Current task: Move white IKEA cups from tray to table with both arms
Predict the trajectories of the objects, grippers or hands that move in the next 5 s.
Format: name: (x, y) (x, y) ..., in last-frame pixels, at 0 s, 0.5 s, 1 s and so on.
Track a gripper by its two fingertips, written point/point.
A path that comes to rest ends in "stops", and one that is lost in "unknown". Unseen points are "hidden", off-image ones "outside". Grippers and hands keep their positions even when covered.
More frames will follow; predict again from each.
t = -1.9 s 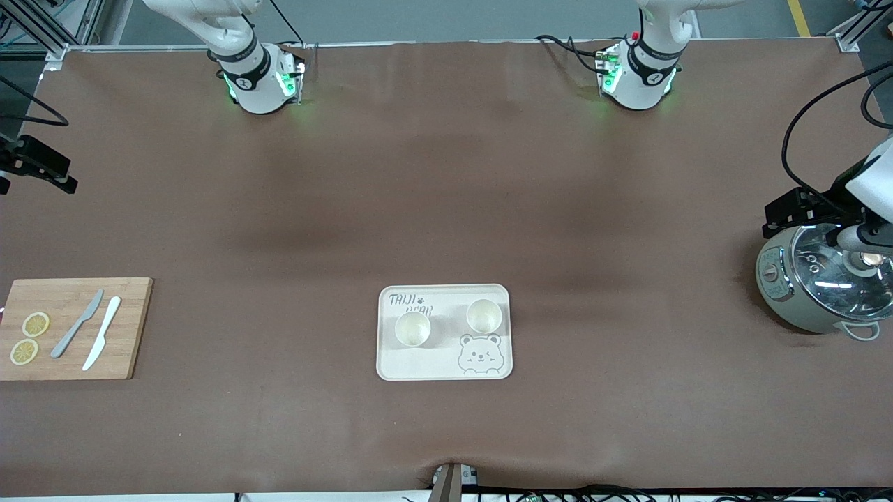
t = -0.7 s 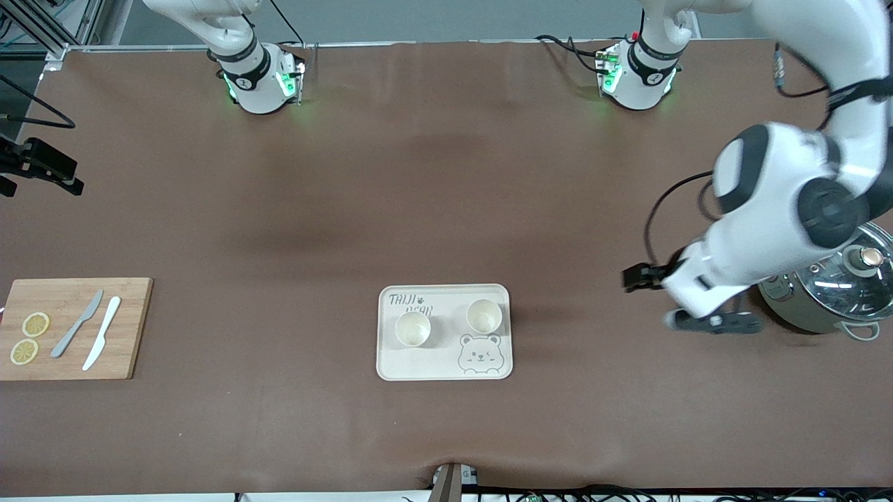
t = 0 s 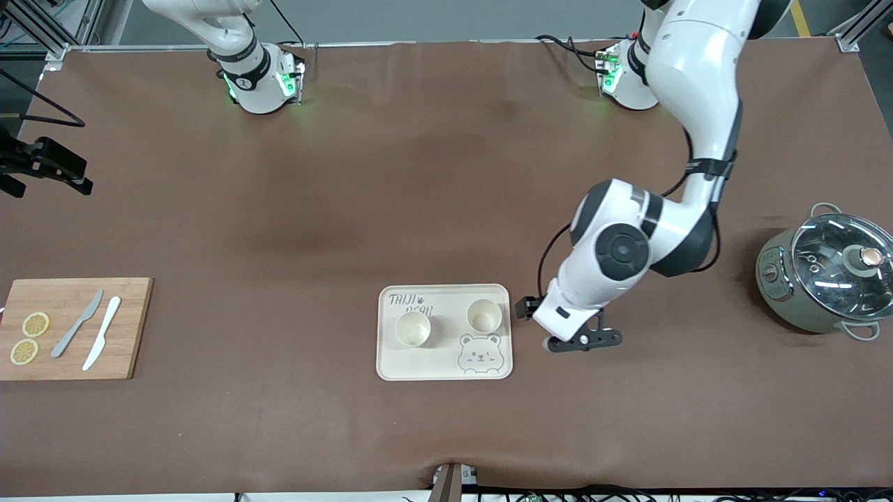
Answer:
white cup: (484, 317) (484, 317) (484, 317) (484, 317) (484, 317) (484, 317) (484, 317) (511, 296) (563, 268) (636, 236) (666, 227)
robot's left gripper: (528, 316)/(570, 311) (503, 322)/(544, 316) (497, 326)/(537, 321) (484, 321)/(523, 315) (479, 319)/(517, 313) (488, 320)/(502, 317) (495, 320)/(497, 320) (508, 310)/(510, 310) (605, 250)/(607, 250) (690, 208)/(691, 209) (674, 242)/(676, 242)
robot's right gripper: (26, 192)/(88, 189) (25, 193)/(88, 191) (28, 197)/(90, 195) (33, 203)/(94, 200) (44, 208)/(104, 205) (61, 220)/(118, 217) (136, 240)/(188, 242) (174, 254)/(223, 259) (250, 287)/(295, 295) (315, 308)/(357, 316) (362, 321)/(403, 326)

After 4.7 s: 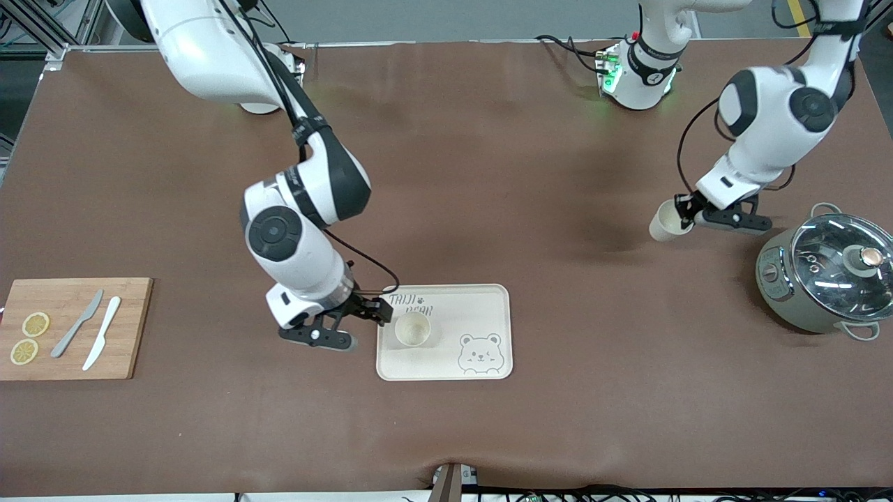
white cup: (670, 220) (662, 232) (655, 243) stops
white cup: (413, 329) (413, 329) (413, 329) (413, 329) (413, 329) (413, 329) (413, 329) (414, 328) (412, 326) (368, 325) (279, 326)
robot's left gripper: (684, 227)/(686, 227) (672, 245)/(673, 246) (664, 249)/(666, 249) (659, 253)/(664, 254) (652, 236)/(684, 243) (670, 252)/(713, 258) (724, 258)/(775, 263) (777, 225)/(834, 232) (783, 222)/(843, 230) (783, 217)/(844, 225) (778, 209)/(838, 213)
robot's right gripper: (340, 314)/(382, 321) (372, 324)/(412, 328) (373, 326)/(413, 328) (370, 326)/(410, 325) (376, 325)/(415, 322) (382, 327)/(420, 324) (383, 329)/(419, 326) (397, 330)/(405, 330) (403, 332)/(404, 332) (371, 328)/(373, 328) (245, 333)/(247, 333)

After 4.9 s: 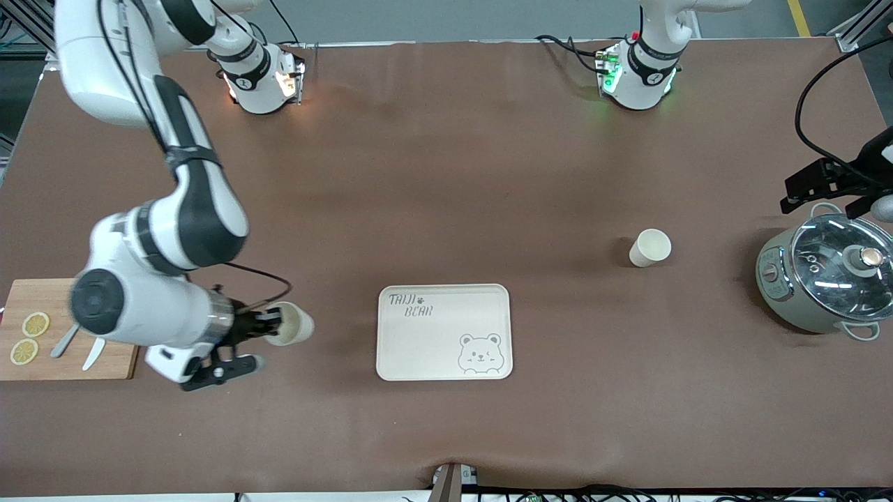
white cup: (289, 323) (247, 332) (206, 340) (204, 343) (206, 347) stops
robot's left gripper: (784, 209)/(845, 214) (761, 208)/(821, 214) (764, 206)/(825, 216) (772, 206)/(835, 214) (769, 208)/(832, 216) (766, 211)/(828, 218) stops
robot's right gripper: (273, 330)/(274, 330) (194, 345)/(195, 344) (186, 352)/(188, 351) (191, 354)/(192, 353) (193, 357)/(194, 357) (185, 363)/(199, 355) (135, 358)/(178, 336) (72, 295)/(128, 283) (64, 242)/(120, 238) (71, 196)/(128, 194) (58, 166)/(116, 166)

